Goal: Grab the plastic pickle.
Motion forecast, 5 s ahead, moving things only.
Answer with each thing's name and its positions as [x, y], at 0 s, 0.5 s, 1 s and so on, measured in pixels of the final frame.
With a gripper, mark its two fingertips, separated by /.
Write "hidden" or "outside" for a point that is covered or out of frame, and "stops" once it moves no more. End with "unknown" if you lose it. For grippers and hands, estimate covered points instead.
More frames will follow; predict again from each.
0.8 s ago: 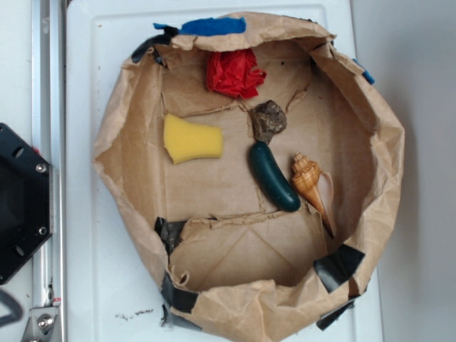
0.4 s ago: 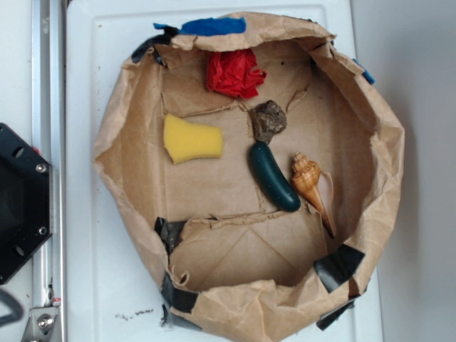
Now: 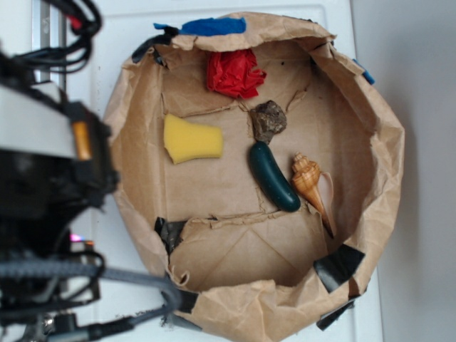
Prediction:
black robot gripper: [61, 214]/[93, 157] [91, 212]/[127, 154] [122, 211]/[161, 152] [171, 208]/[216, 148] [232, 196]/[278, 143] [237, 181]/[282, 135] [244, 178]/[286, 135] [242, 173]/[286, 131] [247, 174]/[290, 133] [252, 177]/[295, 141] [254, 184]/[297, 150]

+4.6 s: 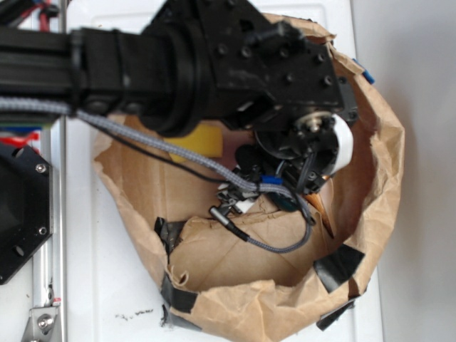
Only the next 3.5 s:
green plastic pickle: [272, 178] hidden hidden hidden hidden [261, 188] [244, 153] [239, 128]
orange spiral seashell: [311, 187] [314, 191] [317, 196] [320, 199] [323, 199] [319, 195] [317, 192] [316, 190]
black robot gripper: [253, 178]/[296, 143] [254, 185]/[297, 152] [255, 192]/[299, 162] [256, 197]/[300, 170] [264, 190]/[286, 175] [254, 194]/[279, 177] [239, 165]/[259, 139] [242, 143]/[250, 110]

